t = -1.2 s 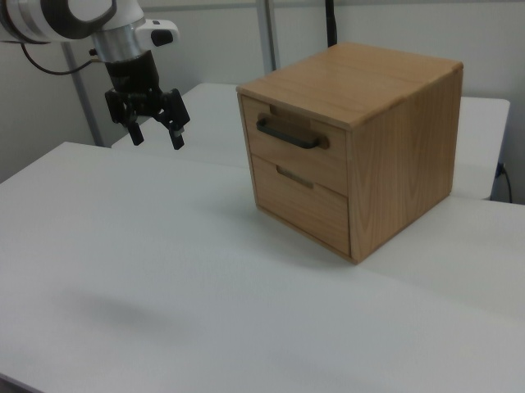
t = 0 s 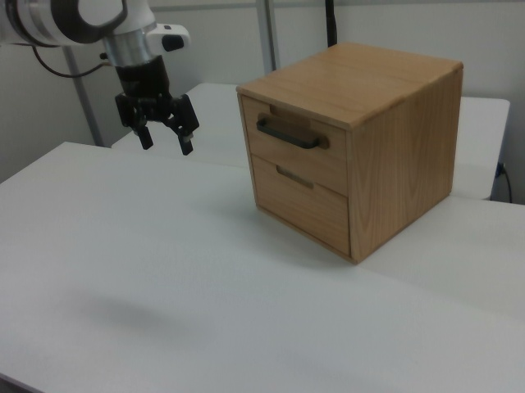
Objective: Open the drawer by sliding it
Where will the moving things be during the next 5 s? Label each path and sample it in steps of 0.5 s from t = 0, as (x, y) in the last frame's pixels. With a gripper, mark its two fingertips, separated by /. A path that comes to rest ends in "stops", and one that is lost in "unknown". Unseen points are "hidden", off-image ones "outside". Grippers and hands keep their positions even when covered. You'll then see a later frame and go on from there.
wooden drawer with black handle: (332, 129) (332, 129) (332, 129) (332, 129) (316, 138) (300, 147) (284, 156) (266, 165) (249, 173) stops
gripper: (188, 153)/(151, 148) (212, 140)/(197, 118) (252, 148)/(260, 115) (278, 149)/(286, 129) (287, 146)/(290, 139) (273, 153)/(276, 146) (220, 183)/(223, 177) (187, 201)/(190, 194) (176, 203)/(180, 196) (146, 166)/(155, 134) (176, 144)/(155, 126)

